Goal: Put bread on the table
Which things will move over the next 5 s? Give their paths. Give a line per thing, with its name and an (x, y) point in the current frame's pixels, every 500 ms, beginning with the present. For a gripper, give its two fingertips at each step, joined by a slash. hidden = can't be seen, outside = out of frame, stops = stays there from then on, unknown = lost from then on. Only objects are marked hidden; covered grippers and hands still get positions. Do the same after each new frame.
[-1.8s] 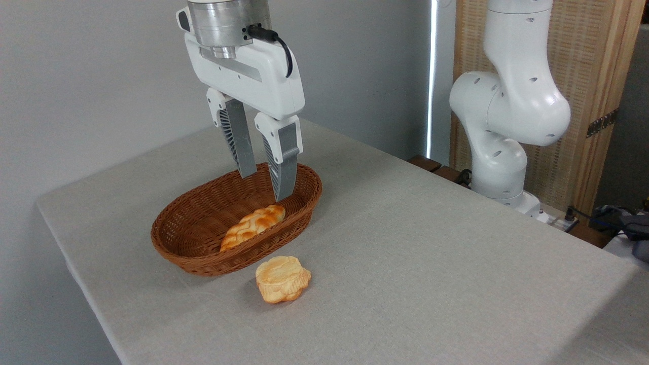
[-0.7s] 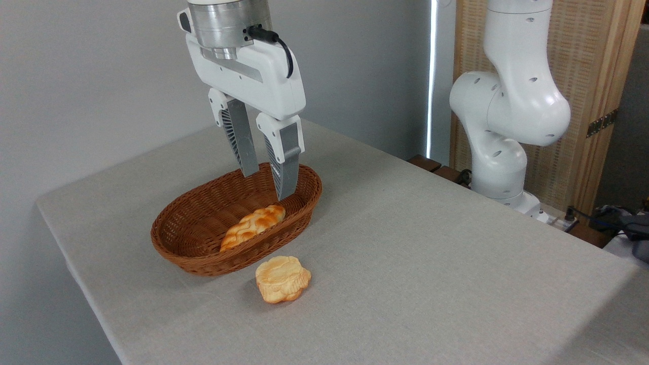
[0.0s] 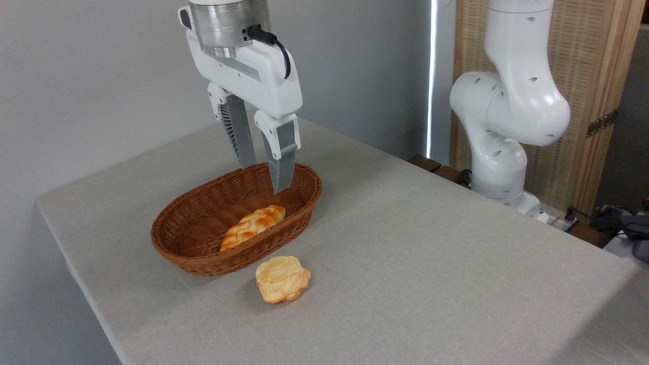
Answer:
robot gripper: (249, 167)/(282, 192) (249, 154)/(279, 180) (218, 165)/(249, 188) (222, 184)/(252, 205) (226, 203)/(255, 223) (233, 210)/(260, 230) (236, 214)/(262, 234) (240, 219)/(264, 238) (242, 221)/(263, 237) (244, 222)/(259, 234) (239, 214)/(253, 224)

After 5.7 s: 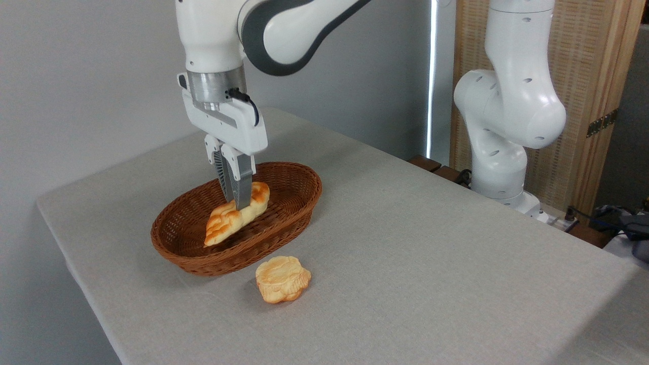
braided golden bread loaf: (237, 213) (241, 209) (280, 244) (321, 289) (326, 298) (326, 301) (343, 309) stops
robot gripper: (230, 201)/(242, 209) (233, 195)/(246, 203) (270, 225)/(287, 235) (309, 270)/(329, 280) (311, 280)/(332, 290) (308, 279)/(335, 292) (295, 268)/(331, 288) (252, 228)/(292, 250) (228, 170)/(262, 193) (232, 164)/(268, 187) (238, 164)/(274, 189)

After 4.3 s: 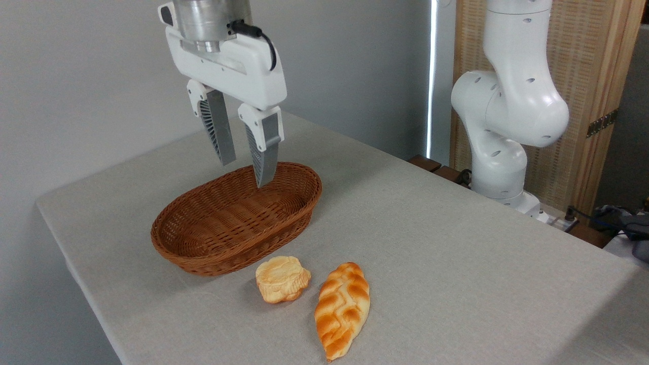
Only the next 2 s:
robot gripper: (228, 164)/(265, 187) (237, 164)/(274, 189) stops

